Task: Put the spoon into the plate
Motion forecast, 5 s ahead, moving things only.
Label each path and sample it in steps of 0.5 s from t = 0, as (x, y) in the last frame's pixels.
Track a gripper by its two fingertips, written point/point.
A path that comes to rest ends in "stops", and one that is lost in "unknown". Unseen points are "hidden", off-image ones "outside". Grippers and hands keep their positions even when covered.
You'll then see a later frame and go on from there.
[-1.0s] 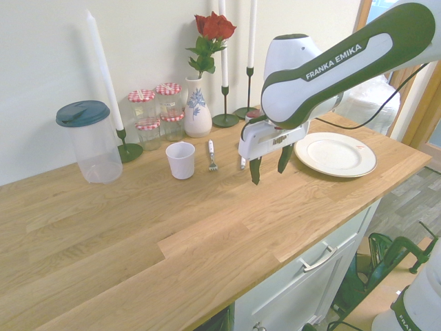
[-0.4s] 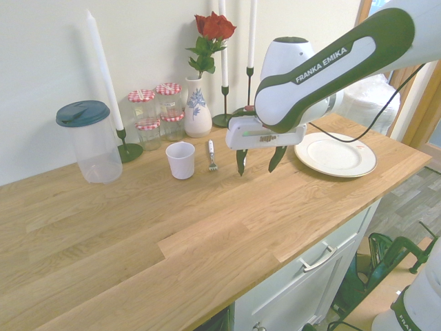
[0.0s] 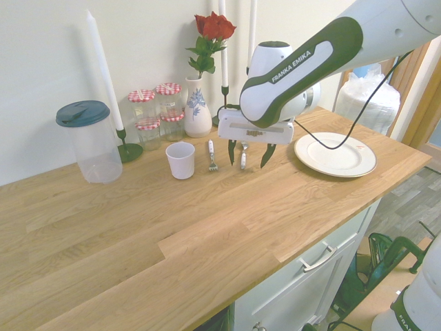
white-handled spoon: (244, 155) (244, 155) (244, 155) (244, 155) (244, 155) (242, 154) (240, 154) (241, 153) (245, 144) (255, 138) (293, 143)
robot gripper: (232, 165)/(261, 168) (232, 162)/(260, 163) (229, 164)/(258, 165) (227, 164)/(253, 166) (230, 165)/(246, 166) (235, 165)/(243, 166) (237, 165)/(243, 166) (237, 164)/(243, 165) (242, 157)/(247, 157) (253, 152)/(258, 152) (291, 156)/(297, 156)

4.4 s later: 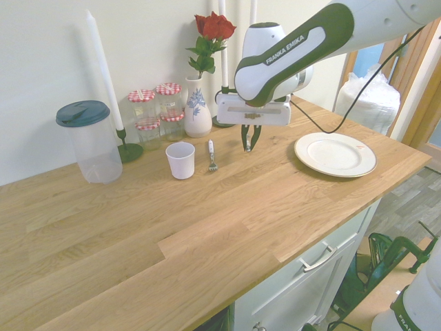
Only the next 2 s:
white-handled spoon: (248, 137) (285, 142) (322, 146) (336, 153) (335, 156)
robot gripper: (245, 151)/(251, 151) (284, 155)/(289, 155) (322, 159)/(327, 160) (337, 164)/(342, 164) (336, 163)/(345, 164)

